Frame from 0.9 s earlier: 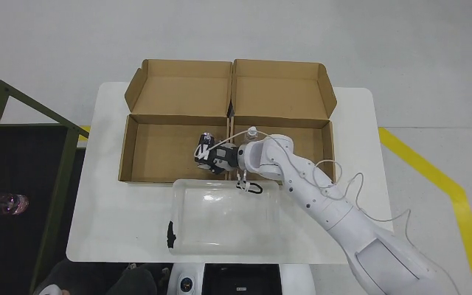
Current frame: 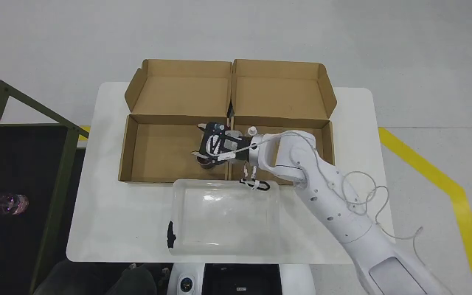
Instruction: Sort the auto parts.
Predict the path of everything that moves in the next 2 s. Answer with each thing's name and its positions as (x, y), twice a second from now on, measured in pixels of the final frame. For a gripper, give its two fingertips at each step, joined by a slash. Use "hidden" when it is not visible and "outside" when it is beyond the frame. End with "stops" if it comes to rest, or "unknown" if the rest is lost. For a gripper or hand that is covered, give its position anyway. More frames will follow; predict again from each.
robot's right gripper: (193, 156)/(201, 128) (225, 152)/(240, 116) (267, 160)/(287, 128) (306, 168)/(336, 139) (328, 177)/(369, 148)

